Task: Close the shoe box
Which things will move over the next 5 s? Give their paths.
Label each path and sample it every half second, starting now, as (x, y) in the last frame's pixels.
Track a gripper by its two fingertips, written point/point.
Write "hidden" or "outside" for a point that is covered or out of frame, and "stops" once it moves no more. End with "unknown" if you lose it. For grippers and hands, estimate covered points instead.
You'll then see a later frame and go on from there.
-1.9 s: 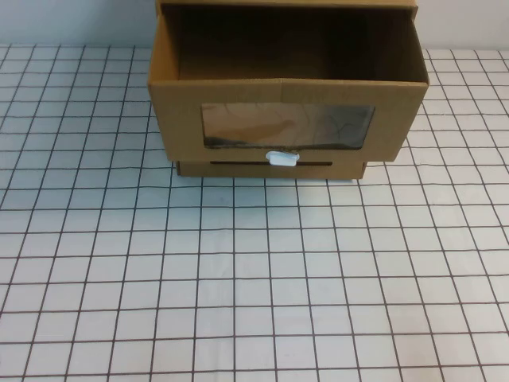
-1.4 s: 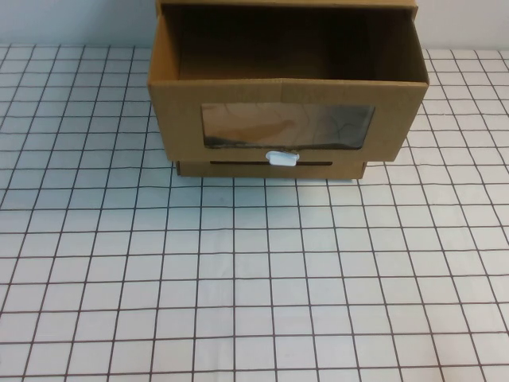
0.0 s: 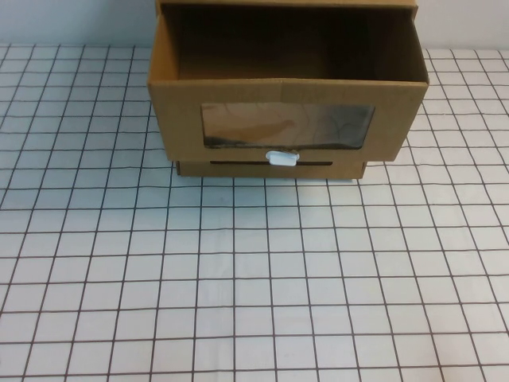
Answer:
brown cardboard shoe box drawer with window: (286, 86) (286, 86) (286, 86) (286, 86) (286, 86) (286, 86) (286, 86) (287, 87) (288, 82) (289, 71) (286, 59)
robot's right gripper: outside outside outside outside outside outside (348, 186)/(348, 186) (225, 231)/(225, 231) (245, 166)/(245, 166) (253, 120)/(253, 120) (275, 127)/(275, 127)

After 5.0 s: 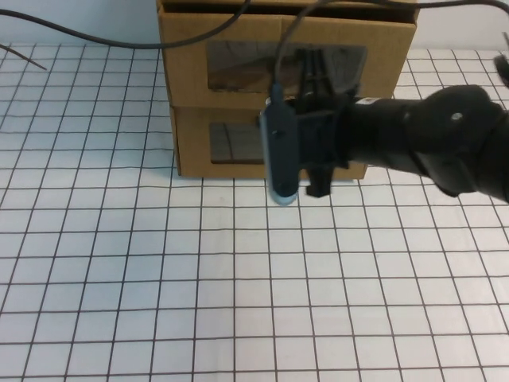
robot's left gripper: outside outside outside outside (64, 36)/(64, 37) (4, 270)/(4, 270) outside outside outside outside outside
robot's right gripper: (275, 127)/(275, 127) (345, 76)/(345, 76) (350, 38)/(350, 38) outside outside outside (468, 380)/(468, 380) outside outside outside outside

